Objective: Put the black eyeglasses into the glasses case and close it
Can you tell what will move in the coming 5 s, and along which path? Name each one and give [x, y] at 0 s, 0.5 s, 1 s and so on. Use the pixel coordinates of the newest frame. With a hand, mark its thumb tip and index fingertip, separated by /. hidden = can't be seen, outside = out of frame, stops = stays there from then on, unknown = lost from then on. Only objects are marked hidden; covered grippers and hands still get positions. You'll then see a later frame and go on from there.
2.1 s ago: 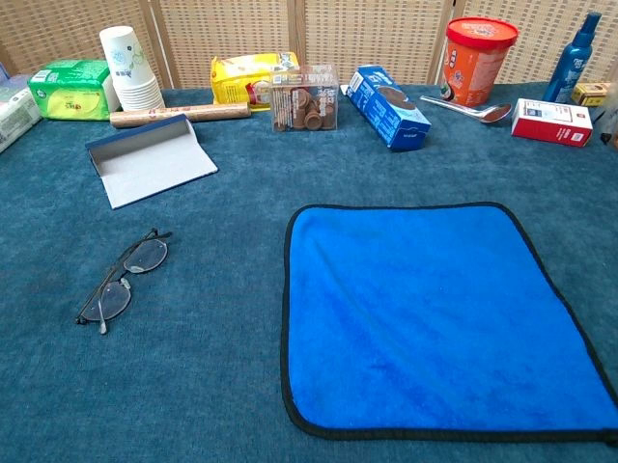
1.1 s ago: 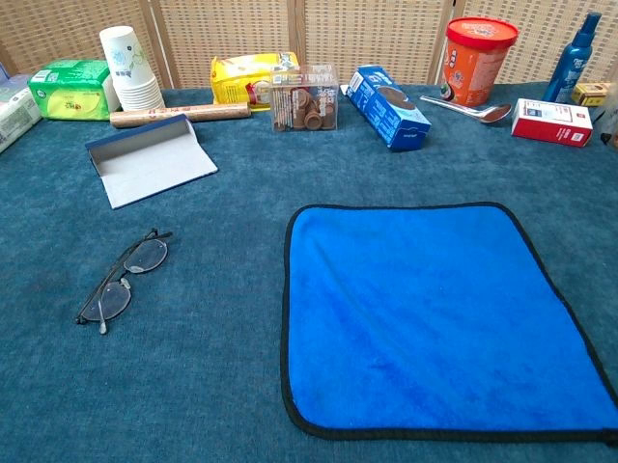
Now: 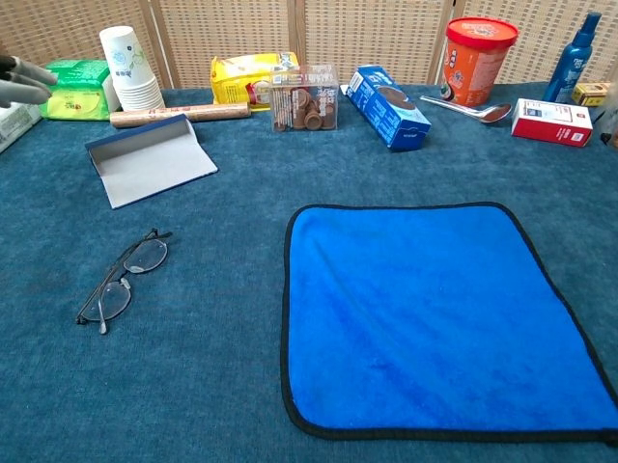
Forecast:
blue glasses case with white lining: [152, 161] [152, 161] [152, 161] [158, 165] [180, 180] [185, 187] [185, 190] [185, 190] [188, 200] [188, 217] [190, 234]
black eyeglasses: [123, 279] [123, 279] [123, 279] [123, 279] [123, 279] [123, 279] [123, 279] [123, 279] [123, 279] [121, 288] [118, 301]
five-fingered robot hand: [47, 96]/[56, 80] [101, 86]/[96, 95] [146, 93]/[133, 108] [189, 102]/[177, 119] [218, 110]/[212, 127] [220, 109]/[221, 118] [193, 100]/[206, 98] [220, 136]/[221, 126] [221, 148]/[228, 139] [213, 162]/[226, 152] [204, 164]/[223, 150]

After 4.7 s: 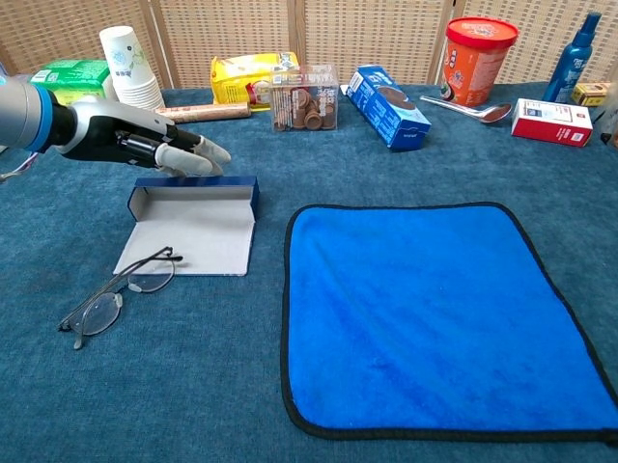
blue glasses case with white lining: [190, 227] [190, 239] [189, 246] stops
black eyeglasses: [120, 294] [117, 306] [115, 313] [115, 313] [115, 313] [115, 313] [115, 313] [110, 318] [105, 325] stops
five-fingered robot hand: [212, 169]/[230, 159] [199, 161]/[219, 143] [164, 160]/[186, 140] [98, 191]/[114, 176] [87, 258]/[104, 218] [99, 291]/[122, 250] [115, 312]/[133, 281] [112, 313]/[127, 295] [105, 312]/[119, 305] [101, 317]/[116, 312] [99, 320]/[114, 318]

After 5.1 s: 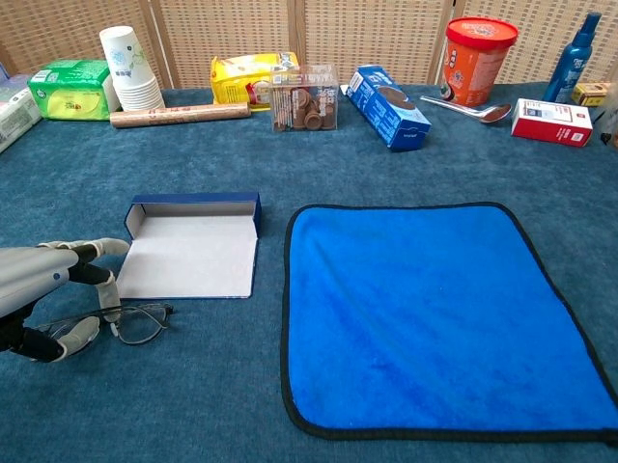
black eyeglasses: [103, 329] [103, 329] [102, 334] [100, 337] [112, 307] [134, 246] [157, 239] [181, 233] [197, 230] stops
five-fingered robot hand: [99, 320]/[113, 319] [102, 324]/[114, 315] [106, 325]/[110, 319] [107, 326]/[105, 321] [118, 294]/[115, 290] [142, 233]/[136, 230] [164, 228]/[160, 224] [189, 223]/[185, 219] [203, 219]/[203, 215] [202, 220]/[213, 209] [189, 221]/[213, 180]

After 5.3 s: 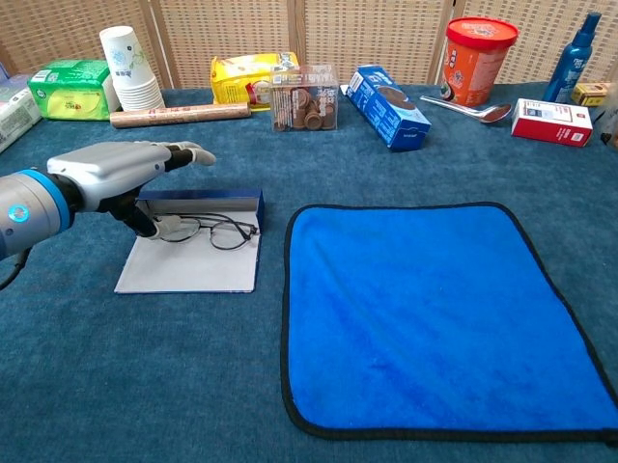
blue glasses case with white lining: [193, 241] [193, 241] [193, 241] [195, 238] [198, 234] [198, 232] [198, 232] [198, 232] [199, 234] [201, 249] [200, 279]
black eyeglasses: [202, 230] [203, 228] [209, 221] [211, 219] [211, 212] [207, 208] [207, 206] [207, 206] [208, 208] [212, 221] [214, 248]
five-fingered robot hand: [181, 221]/[213, 162] [200, 221]/[228, 165] [208, 216]/[233, 161] [215, 215]/[241, 161] [214, 207]/[238, 154] [208, 206]/[233, 152] [211, 201]/[236, 148] [213, 204]/[241, 153] [218, 216]/[250, 167] [225, 236]/[264, 186] [225, 258]/[273, 205]

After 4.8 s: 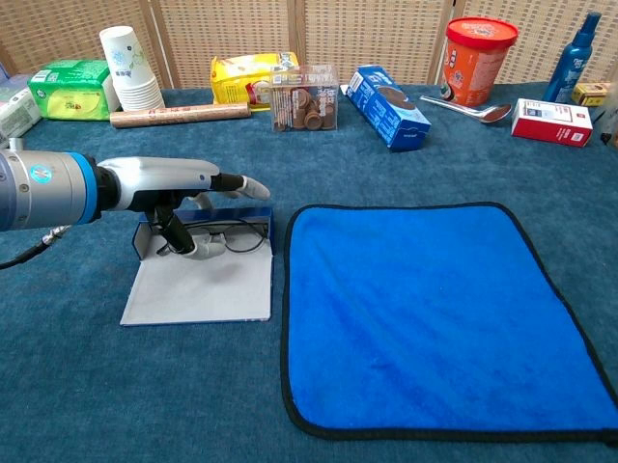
blue glasses case with white lining: [201, 266] [200, 297] [189, 323] [190, 340] [183, 371] [183, 381] [183, 381] [168, 401] [148, 414] [132, 427] [124, 431]
black eyeglasses: [212, 236] [216, 264] [207, 286] [206, 301] [201, 327] [198, 336] [198, 336] [189, 356] [167, 373] [151, 382] [143, 386]
five-fingered robot hand: [225, 248]/[268, 197] [226, 273]/[279, 217] [210, 298]/[269, 236] [206, 314]/[271, 249] [187, 346]/[263, 276] [180, 349]/[255, 277] [223, 350]/[298, 280] [221, 388]/[305, 311] [183, 405]/[273, 322] [151, 411]/[243, 323] [133, 406]/[225, 313]

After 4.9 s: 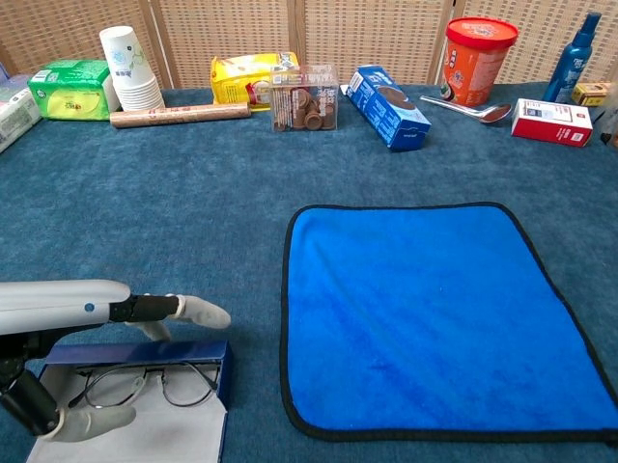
five-fingered robot hand: [135, 414]/[229, 322] [126, 372]/[210, 277] [0, 313]/[56, 227] outside outside outside [0, 461]/[19, 422] [0, 461]/[35, 451] [0, 461]/[44, 461] [9, 461]/[80, 460] [29, 461]/[117, 456]

